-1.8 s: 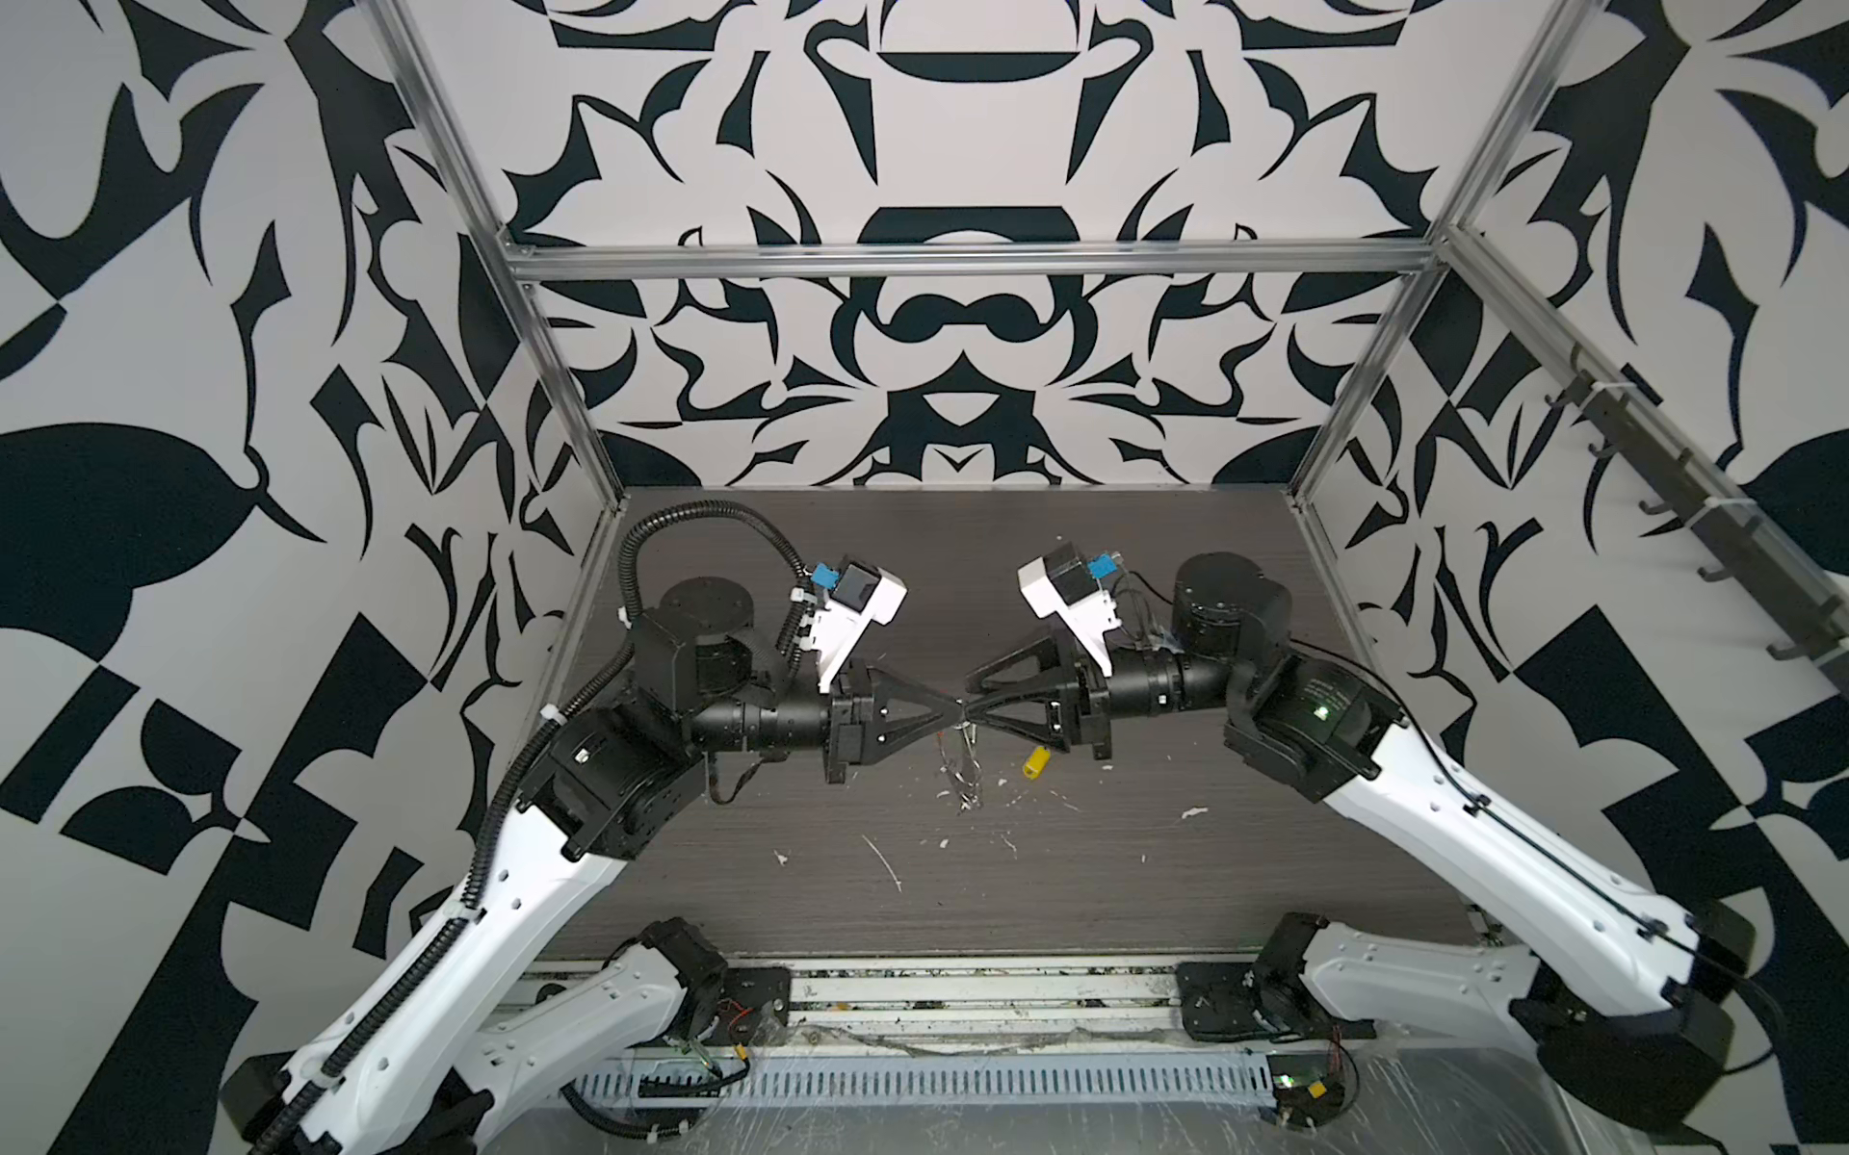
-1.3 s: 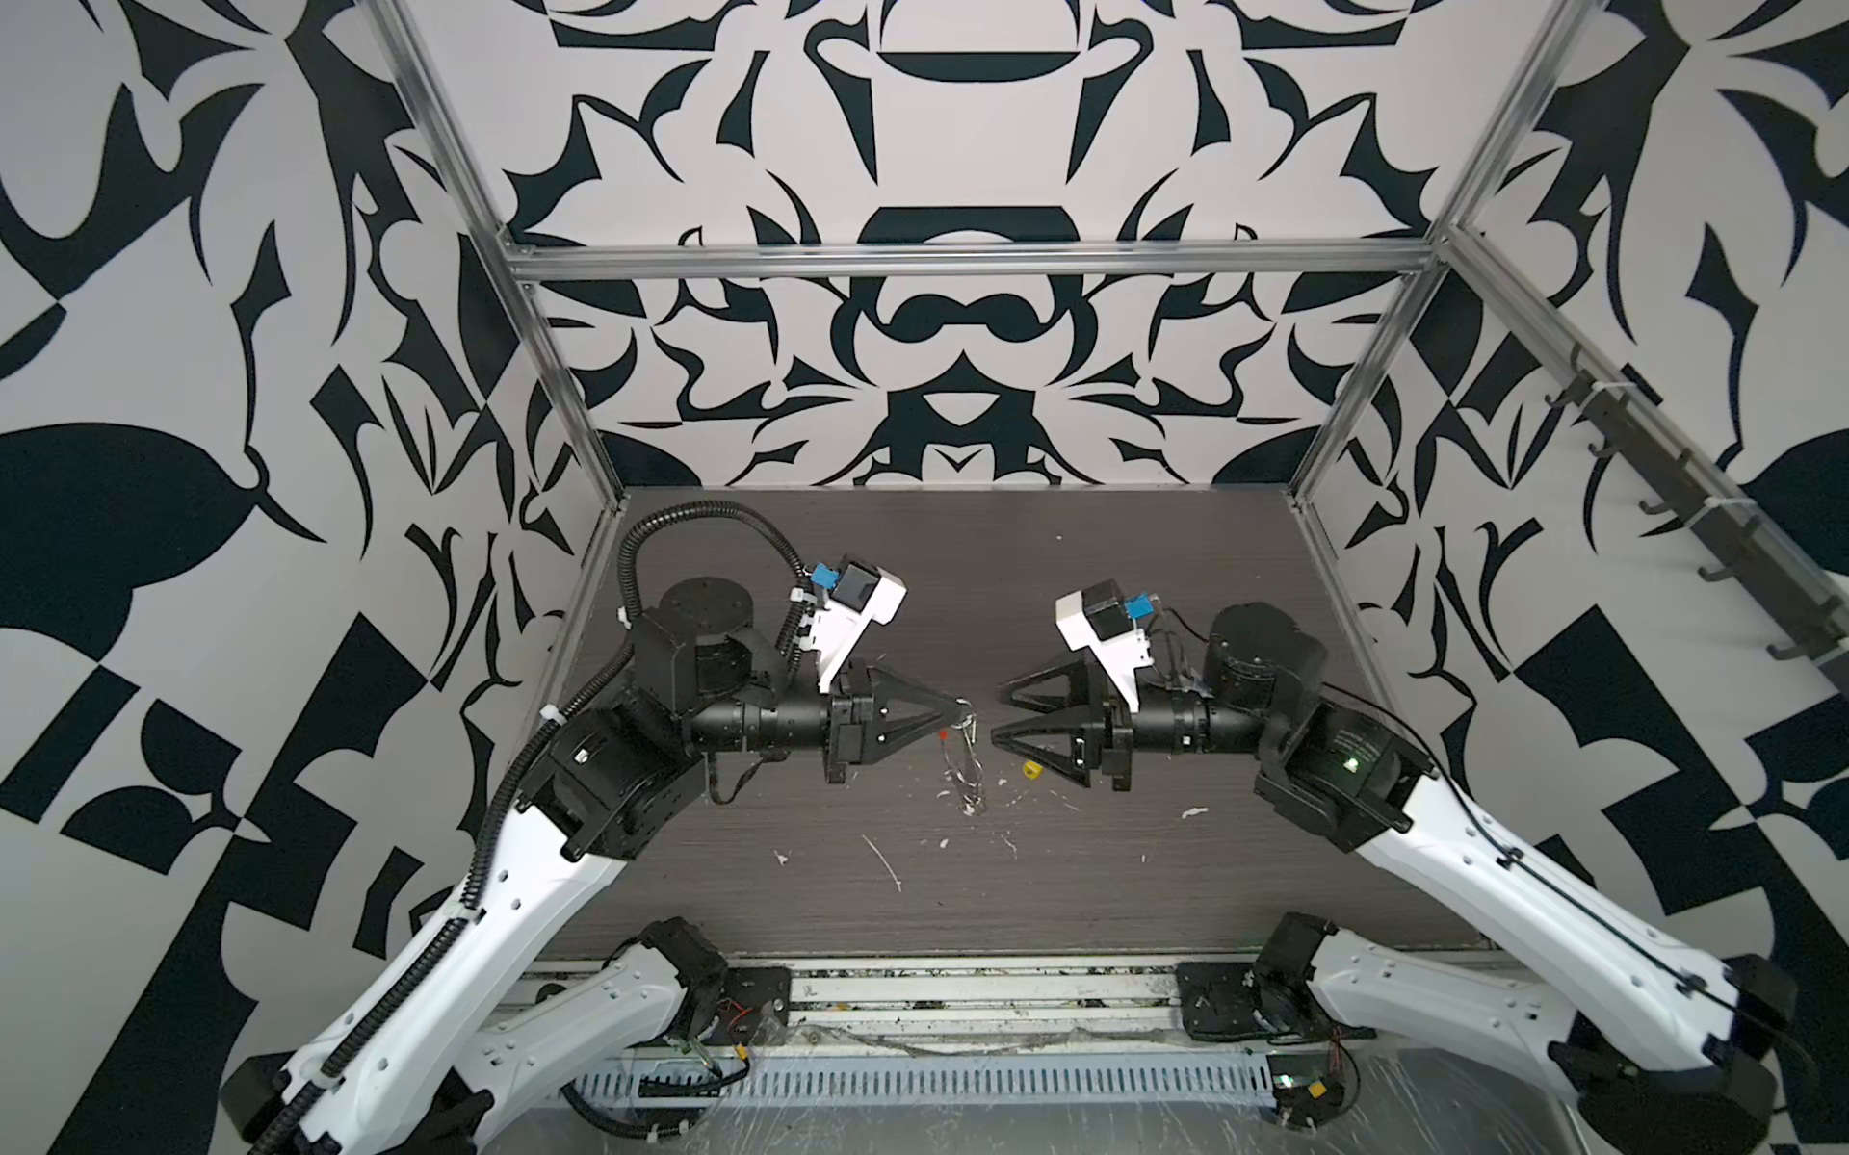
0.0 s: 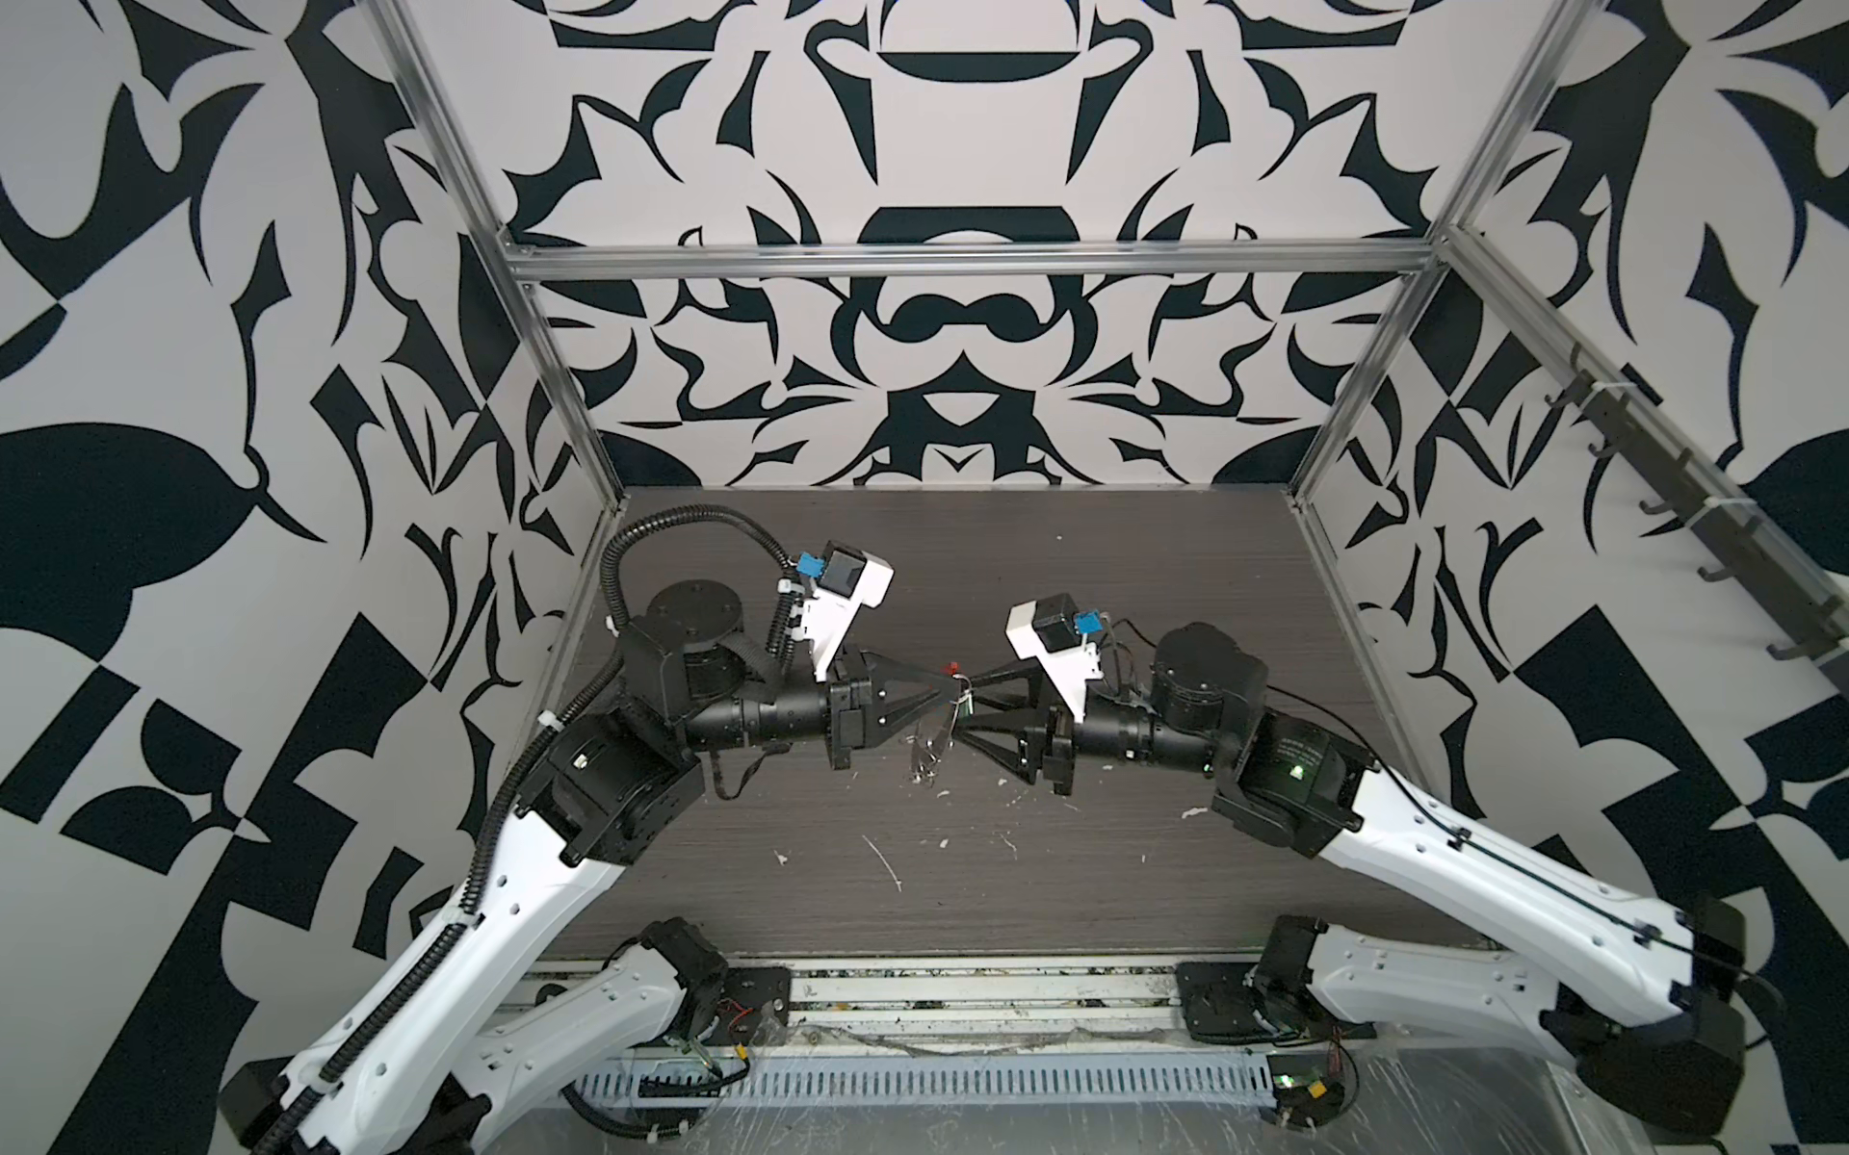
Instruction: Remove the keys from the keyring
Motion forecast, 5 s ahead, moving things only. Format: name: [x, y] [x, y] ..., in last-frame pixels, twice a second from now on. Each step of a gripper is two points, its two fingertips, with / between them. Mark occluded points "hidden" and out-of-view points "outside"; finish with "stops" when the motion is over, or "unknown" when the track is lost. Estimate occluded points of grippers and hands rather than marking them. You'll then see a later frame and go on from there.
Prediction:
large metal keyring with red grip: [939, 725] [951, 742] [964, 731] [958, 725] [940, 715] [922, 704] [889, 702] stops
key with green tag: [965, 707] [965, 710] [957, 708] [946, 707] [938, 722] [929, 736] [982, 717] [1001, 748] [988, 780] stops
robot's left gripper: [946, 668]/[946, 668] [946, 668]/[946, 668] [946, 667]/[946, 667] [932, 658]/[932, 658] [920, 646]/[920, 646] [893, 647]/[893, 647] [853, 646]/[854, 646] stops
robot's right gripper: [947, 726]/[958, 690] [958, 713]/[969, 683] [957, 701]/[963, 682] [952, 704]/[953, 702] [906, 728]/[907, 726] [925, 732]/[926, 729] [1005, 689]/[1006, 687] [1002, 760]/[1004, 760] [991, 767]/[1008, 762] [1000, 722]/[1024, 713] [935, 711]/[961, 678]

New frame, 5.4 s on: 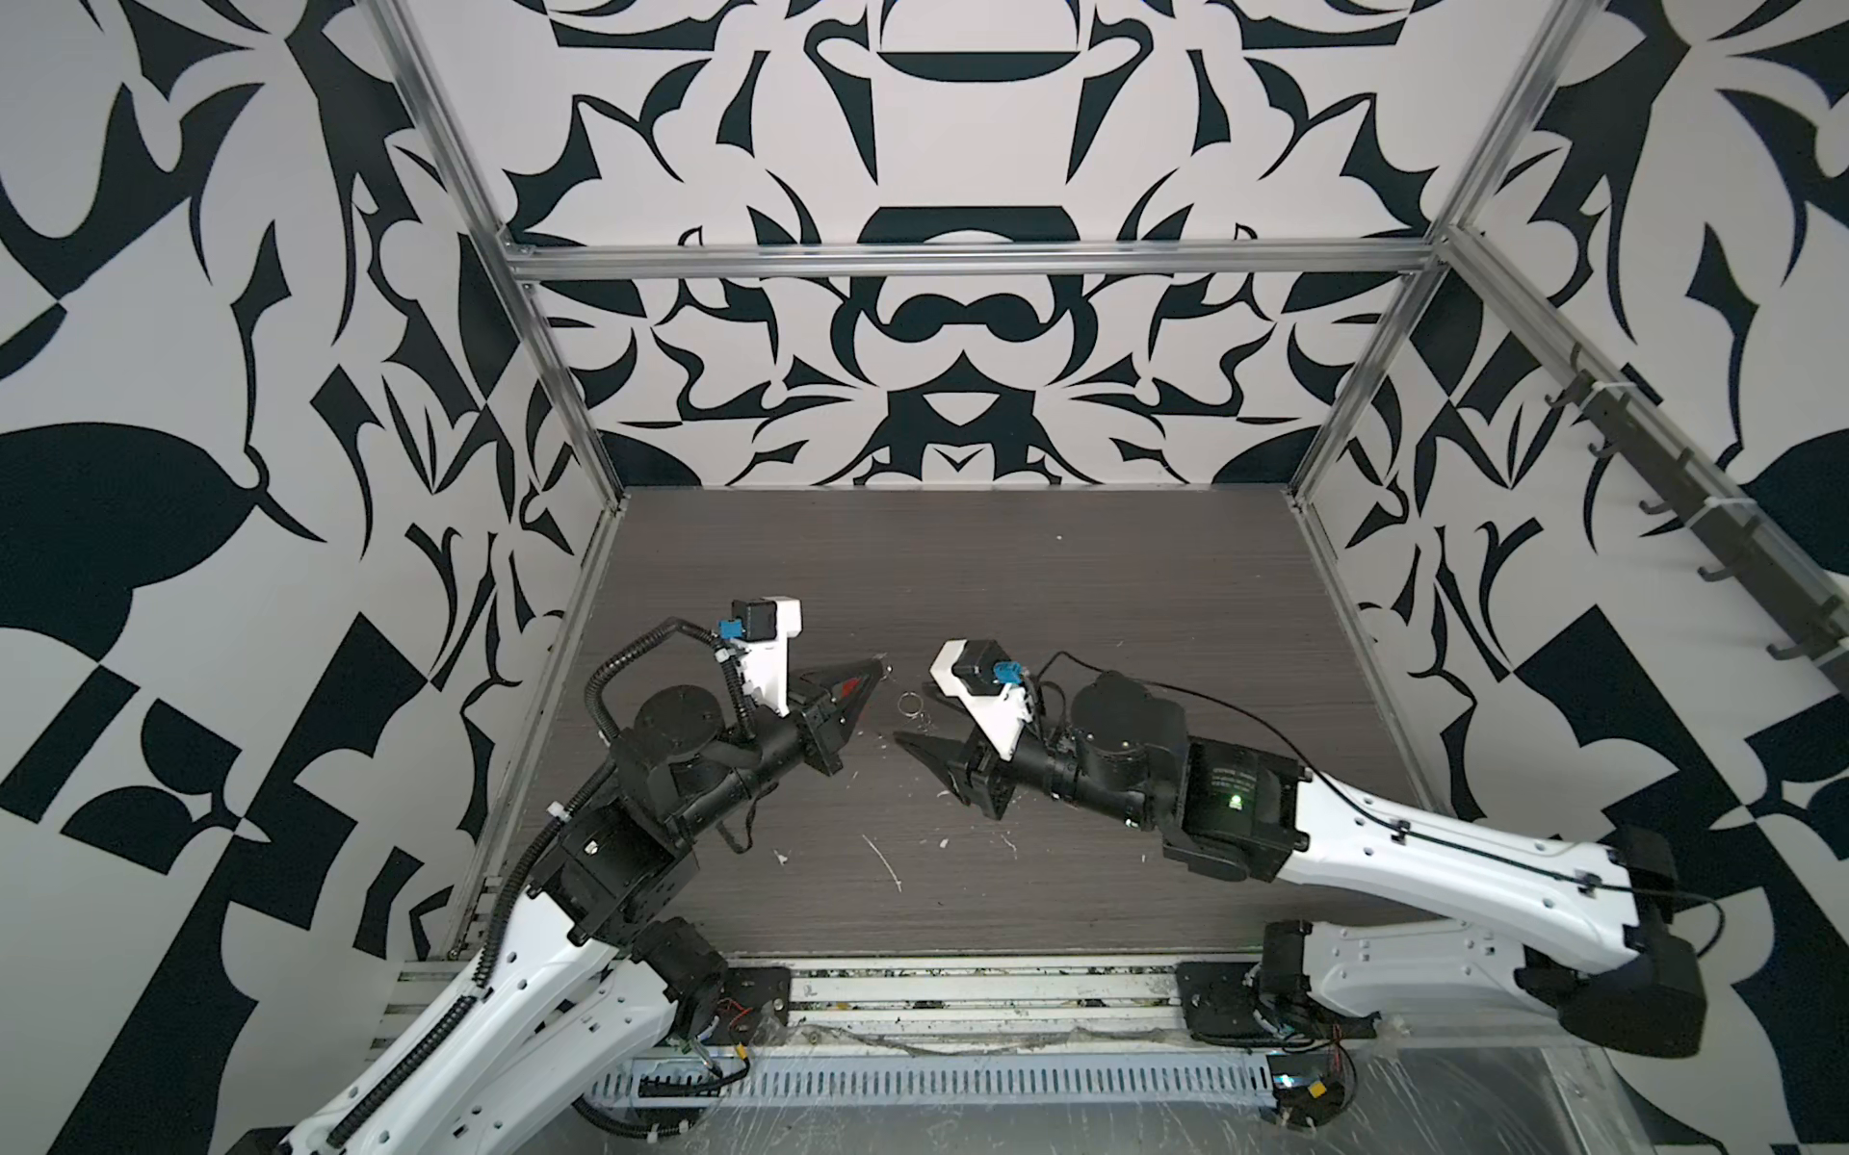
large metal keyring with red grip: [881, 702] [890, 699] [898, 696] [888, 741] [883, 801] stops
robot's left gripper: [867, 653]/[867, 653] [874, 653]/[874, 653] [885, 655]/[885, 655] [849, 650]/[895, 657] [799, 645]/[857, 650] [785, 646]/[851, 645] [704, 613]/[780, 585] [636, 658]/[708, 630] stops
robot's right gripper: [897, 733]/[924, 689] [906, 706]/[936, 666] [900, 715]/[918, 683] [914, 694]/[915, 693] [893, 773]/[899, 769] [927, 712]/[976, 684] [996, 663]/[1069, 637] [1067, 642]/[1144, 631] [1165, 627]/[1249, 630] [1194, 668]/[1269, 677] [1179, 663]/[1251, 670]

